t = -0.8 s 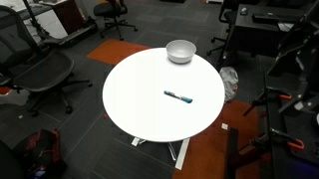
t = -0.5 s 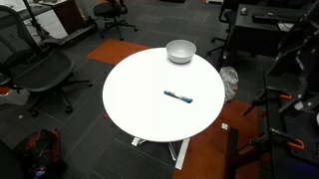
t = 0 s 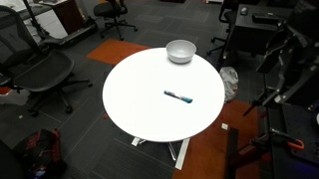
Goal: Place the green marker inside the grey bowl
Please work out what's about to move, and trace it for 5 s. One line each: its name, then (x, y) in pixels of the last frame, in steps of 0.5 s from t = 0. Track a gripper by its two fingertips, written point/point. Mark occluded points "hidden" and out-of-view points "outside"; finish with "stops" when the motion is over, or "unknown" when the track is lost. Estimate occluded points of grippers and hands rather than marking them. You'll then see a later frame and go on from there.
green marker: (178, 97) (178, 97) (178, 97) (178, 97) (178, 97) (178, 97) (178, 97) (179, 96) (179, 86) (185, 59) (189, 37)
gripper: (261, 73)/(270, 105) (222, 69)/(220, 92) (198, 79)/(192, 97) (187, 82)/(180, 98) (183, 83)/(176, 98) (182, 86)/(175, 100) (180, 90)/(175, 100) (177, 94)/(176, 97) (177, 85)/(175, 87) (182, 53)/(179, 55) (187, 31)/(184, 33)

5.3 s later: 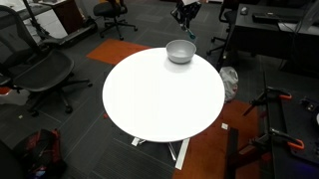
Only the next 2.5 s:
green marker: (188, 32) (185, 41) (183, 45) (182, 49) (180, 52) (180, 52)
gripper: (187, 28)/(184, 29) (185, 39)/(182, 40) (183, 42)/(180, 43) (181, 41)/(175, 42) (184, 38)/(170, 41) (185, 37)/(170, 40)

